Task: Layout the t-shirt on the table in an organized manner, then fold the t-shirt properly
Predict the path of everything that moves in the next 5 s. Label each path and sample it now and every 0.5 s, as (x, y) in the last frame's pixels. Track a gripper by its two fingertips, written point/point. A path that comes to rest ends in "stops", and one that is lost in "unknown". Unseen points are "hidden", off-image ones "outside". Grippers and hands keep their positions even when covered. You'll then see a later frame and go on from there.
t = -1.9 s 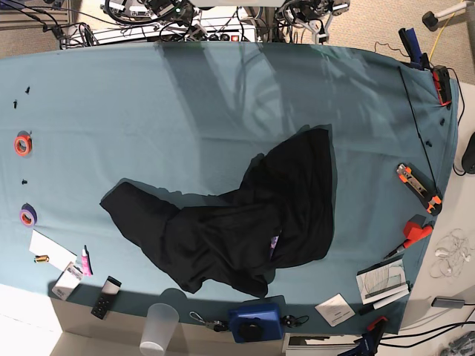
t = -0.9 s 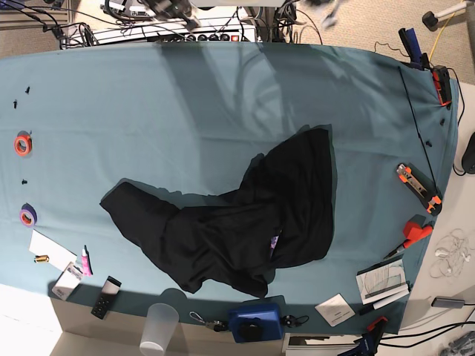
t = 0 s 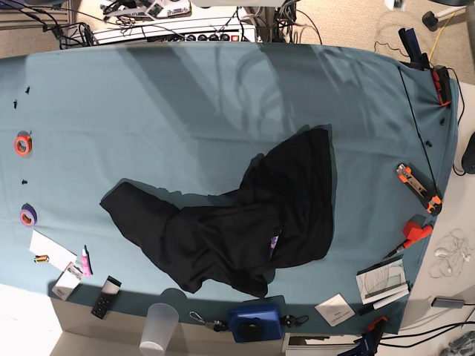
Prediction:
black t-shirt: (235, 221) (235, 221) (235, 221) (235, 221) (235, 221) (235, 221) (236, 221) (243, 217) (256, 210) (261, 207) (263, 206)
robot's left gripper: outside (372, 25)/(372, 25) (389, 105)/(389, 105) (387, 145)/(371, 140) (349, 167)/(328, 157) (350, 163)/(321, 157) (327, 159)/(314, 156) (367, 151)/(365, 151) (400, 155)/(399, 155) stops
robot's right gripper: outside (149, 28)/(149, 29) (139, 84)/(139, 84) (136, 110)/(125, 120) (119, 145)/(107, 153) (117, 146)/(106, 153) (112, 148)/(100, 154) (102, 150)/(90, 156) (152, 160)/(140, 167) (201, 185)/(190, 191) (222, 207)/(211, 211)

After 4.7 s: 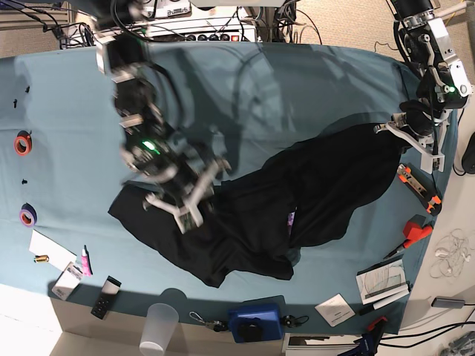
black t-shirt: (263, 206) (263, 206) (263, 207) (263, 207) (263, 207) (263, 207) (263, 207) (263, 207) (259, 203) (249, 192) (240, 181)
robot's left gripper: (397, 155)/(396, 155) (397, 156)/(396, 156) (399, 160)/(398, 161) (399, 160)/(398, 161) (399, 161)/(397, 161) (396, 163)/(395, 163) (396, 163)/(395, 163) (396, 163)/(395, 163) (394, 153)/(393, 154) (378, 126)/(376, 126) (432, 149)/(430, 148)
robot's right gripper: (216, 202)/(205, 207) (216, 203)/(204, 207) (224, 201)/(224, 201) (201, 232)/(201, 232) (206, 222)/(191, 228) (232, 205)/(218, 210) (220, 205)/(219, 206) (216, 248)/(215, 248) (156, 228)/(155, 229) (70, 166)/(68, 166) (15, 163)/(14, 163)

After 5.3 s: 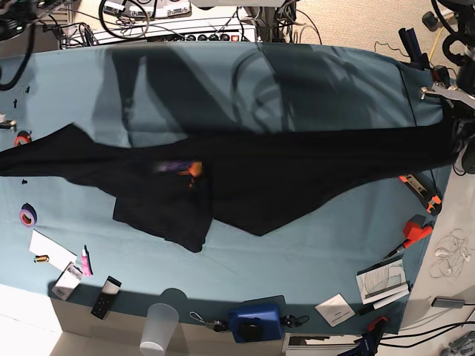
black t-shirt: (234, 174) (242, 169) (251, 164) (260, 159) (265, 158) (267, 162) (268, 164) (268, 163) (268, 162) (264, 163) (262, 163)
robot's left gripper: (456, 156)/(455, 156) (416, 161)/(415, 161) (422, 197)/(420, 197) (435, 147)/(433, 148) (445, 130)/(444, 130) (449, 132)/(448, 133) (449, 132)/(448, 133) (449, 132)/(448, 133) (449, 132)/(447, 132) (430, 127)/(429, 127) (425, 128)/(424, 128)
robot's right gripper: outside outside (10, 212)/(10, 212) (115, 138)/(104, 143) (219, 97)/(209, 107) (253, 110)/(246, 121) (242, 100)/(241, 101) (245, 121)/(244, 122) (154, 171)/(153, 171) (68, 194)/(67, 194) (113, 188)/(112, 188)

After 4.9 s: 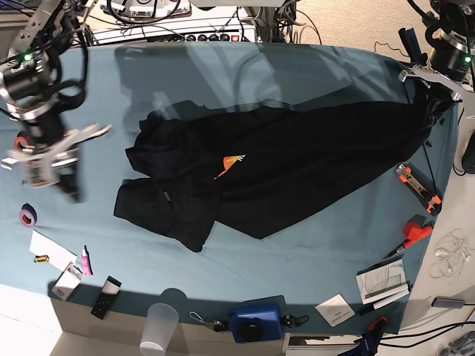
robot's left gripper: (424, 130)/(423, 130) (427, 128)/(426, 129) (433, 117)/(432, 117) (433, 116)/(432, 117) (436, 120)/(435, 120) stops
robot's right gripper: (91, 190)/(90, 190) (234, 129)/(234, 130) (232, 128)/(224, 142) (164, 155)/(149, 162) (157, 137)/(143, 144) (106, 211)/(105, 211) (119, 148)/(108, 151) (140, 157)/(128, 159) (142, 160)/(142, 160) (146, 174)/(146, 174) (136, 164)/(121, 169)

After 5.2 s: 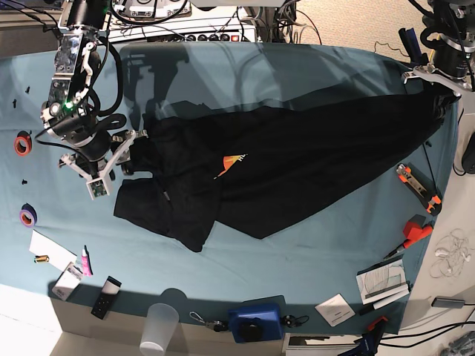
robot's left gripper: (437, 121)/(436, 121) (435, 124)/(434, 124) (435, 124)/(433, 124) (435, 124)/(433, 124) (427, 110)/(426, 110) stops
robot's right gripper: (132, 163)/(117, 168) (153, 142)/(140, 147) (160, 143)/(159, 143) (123, 206)/(123, 206) (74, 193)/(74, 193) (157, 149)/(144, 159) (176, 138)/(167, 150) (166, 156)/(162, 161) (155, 164)/(154, 164) (182, 131)/(170, 145) (176, 120)/(163, 135)

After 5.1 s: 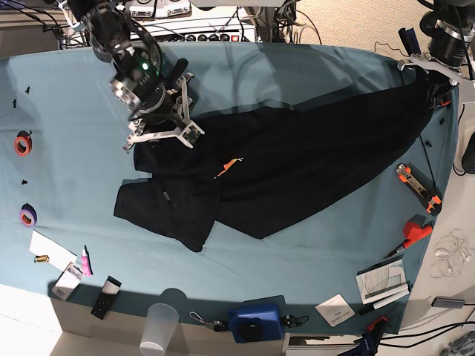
black t-shirt: (264, 159) (267, 163) (267, 168) (261, 174) (251, 187) (242, 203) (239, 228) (249, 244) (261, 235) (255, 227) (232, 243)
robot's left gripper: (428, 112)/(427, 112) (430, 114)/(429, 114) (429, 114)/(428, 114) (427, 112)/(426, 113) (455, 96)/(454, 96) (445, 202)/(443, 202) (435, 279)/(434, 280) outside outside (412, 290)/(410, 290) (372, 325)/(358, 325)
robot's right gripper: (175, 118)/(163, 132) (172, 150)/(158, 162) (136, 168)/(134, 169) (93, 206)/(90, 207) (62, 157)/(59, 157) (48, 232)/(45, 232) (38, 316)/(37, 316) (9, 350)/(7, 349) (38, 334)/(36, 333) (73, 289)/(72, 288) (56, 313)/(54, 313)

